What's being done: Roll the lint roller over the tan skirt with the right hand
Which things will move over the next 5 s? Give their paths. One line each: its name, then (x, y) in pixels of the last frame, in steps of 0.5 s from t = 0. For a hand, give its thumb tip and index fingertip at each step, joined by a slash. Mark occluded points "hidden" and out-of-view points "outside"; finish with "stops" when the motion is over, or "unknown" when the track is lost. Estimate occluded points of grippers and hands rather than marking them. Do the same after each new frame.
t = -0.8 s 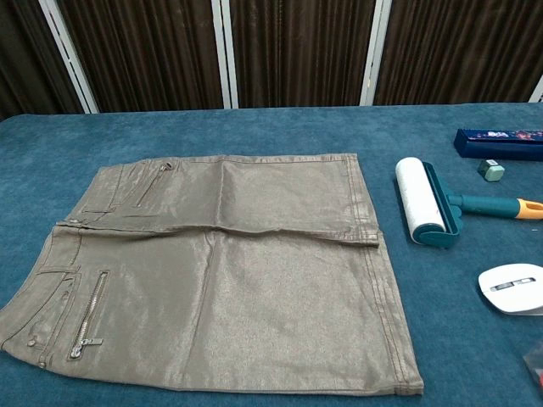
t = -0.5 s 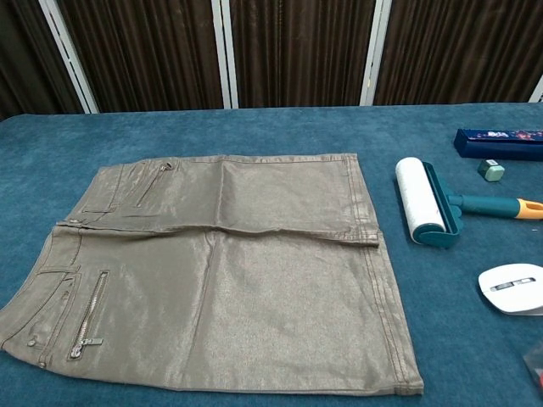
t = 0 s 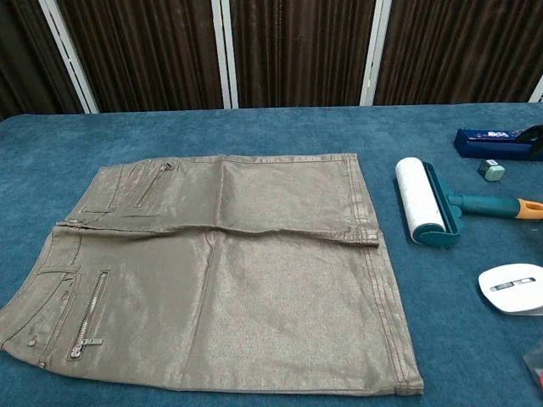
teal lint roller with white roll: (455, 203) (455, 203) (455, 203) (451, 199) (414, 176) (341, 198) (282, 249) (315, 241) (356, 216) (304, 260) (286, 280)
right robot hand: (541, 202)/(516, 140) (494, 217)/(461, 176) (476, 218)/(449, 187) (472, 210)/(452, 187) (436, 186)/(417, 164) (368, 197)/(347, 179) (315, 237)/(289, 225) (347, 228)/(318, 218) (386, 201)/(358, 192) (332, 238)/(303, 231) (311, 252)/(280, 246)

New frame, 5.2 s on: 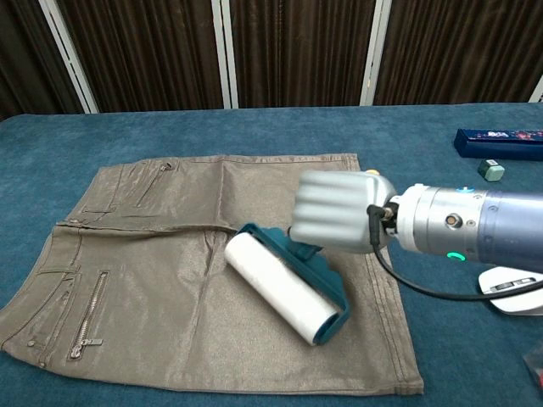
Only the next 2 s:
teal lint roller with white roll: (299, 271) (386, 206) (442, 182) (455, 192) (455, 192)
right robot hand: (322, 243)/(292, 237) (414, 188)/(386, 181) (471, 170)/(446, 157) (512, 198)/(435, 142) (541, 114)/(487, 90)

